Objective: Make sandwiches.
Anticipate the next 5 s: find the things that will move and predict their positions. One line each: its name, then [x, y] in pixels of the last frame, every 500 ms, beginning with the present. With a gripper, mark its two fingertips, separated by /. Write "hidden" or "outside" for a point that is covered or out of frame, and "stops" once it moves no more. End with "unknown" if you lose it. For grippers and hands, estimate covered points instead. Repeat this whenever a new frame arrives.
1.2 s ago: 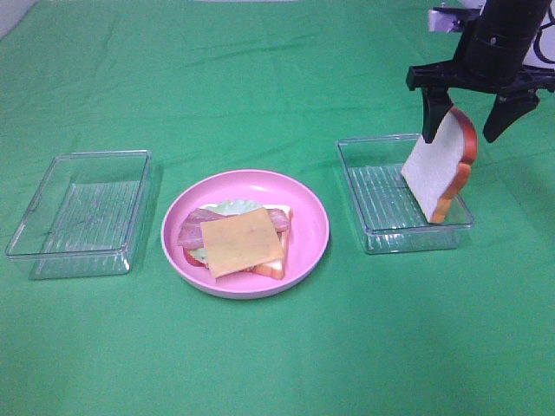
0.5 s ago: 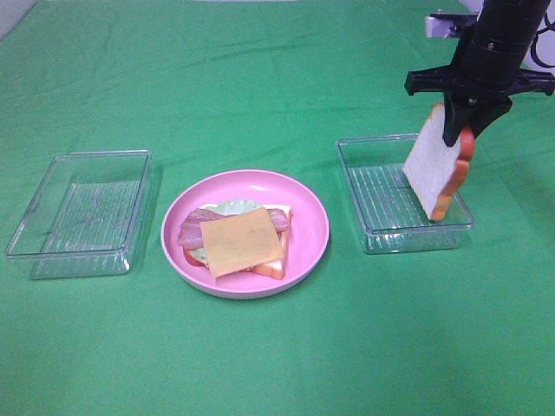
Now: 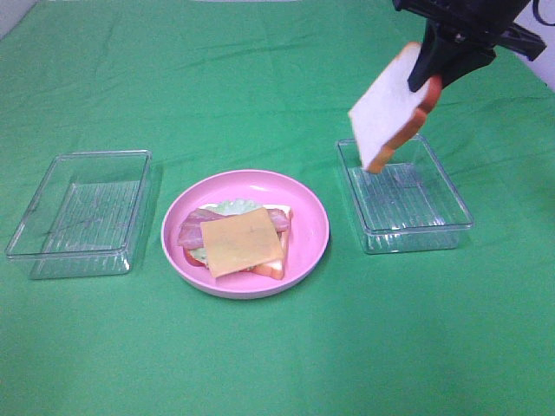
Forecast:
white bread slice: [395, 107] [253, 147] [226, 197] [232, 210] [238, 214] stops
black robot gripper: [414, 89]/[431, 93] [276, 133]/[292, 143] [245, 183]/[263, 192] [251, 196]/[282, 212] [292, 192]/[340, 199] [369, 161]/[431, 155] outside outside outside outside outside

